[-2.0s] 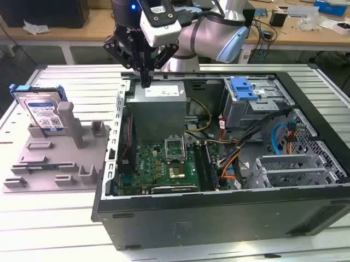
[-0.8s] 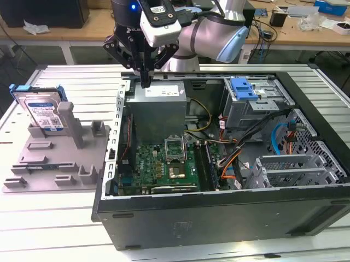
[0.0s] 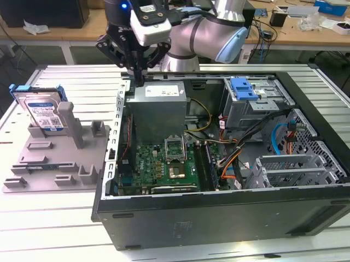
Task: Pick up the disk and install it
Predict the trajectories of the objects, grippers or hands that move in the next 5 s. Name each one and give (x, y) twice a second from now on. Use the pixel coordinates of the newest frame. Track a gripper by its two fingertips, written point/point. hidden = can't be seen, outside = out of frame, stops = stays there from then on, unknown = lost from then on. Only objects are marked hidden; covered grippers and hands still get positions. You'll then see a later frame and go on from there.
gripper: (140, 84)/(140, 84) (131, 81)/(130, 81) (119, 78)/(118, 78) (104, 76)/(104, 76) (93, 74)/(93, 74) (81, 73)/(80, 73) (69, 73)/(69, 73) (57, 72)/(57, 72) (44, 71)/(44, 71) (39, 71)/(38, 71) (39, 70)/(38, 70)

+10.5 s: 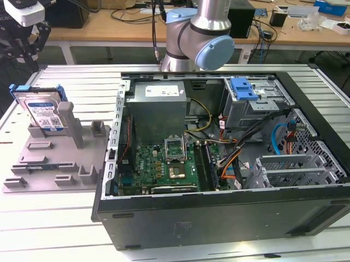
gripper: (35, 70)/(34, 70) (34, 70)/(34, 70) (35, 70)/(32, 71) (40, 68)/(26, 73) (41, 67)/(23, 73) (40, 67)/(23, 74) (40, 67)/(23, 75) (39, 68)/(23, 76) stops

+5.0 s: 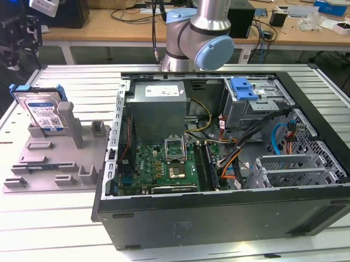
gripper: (36, 68)/(24, 77) (36, 68)/(25, 78) (35, 68)/(25, 78) (34, 69)/(26, 78) (34, 69)/(26, 78) (34, 69)/(26, 79) (33, 70)/(25, 79) (31, 70)/(23, 80) (29, 71)/(21, 81) (28, 72)/(20, 82) (27, 74)/(19, 83)

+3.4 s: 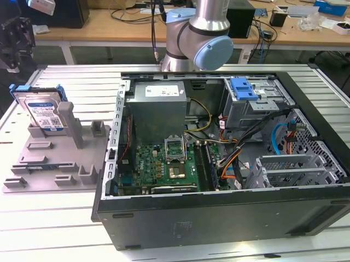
gripper: (32, 70)/(23, 80) (30, 71)/(21, 81) (28, 72)/(20, 82) (27, 73)/(19, 83) (27, 75)/(19, 85) (27, 76)/(19, 86) (27, 77)/(20, 87) (28, 79)/(20, 89) (28, 80)/(21, 90) stops

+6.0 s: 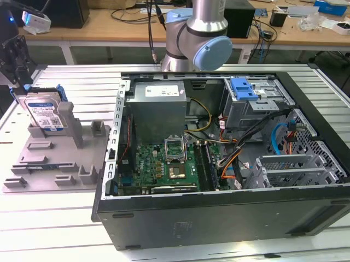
gripper: (28, 84)/(22, 94) (28, 85)/(23, 95) (29, 86)/(24, 96) (29, 87)/(24, 97) (29, 88)/(25, 98) (30, 89)/(25, 99) (30, 91)/(26, 100) (31, 91)/(26, 101) (31, 93)/(27, 103) stops

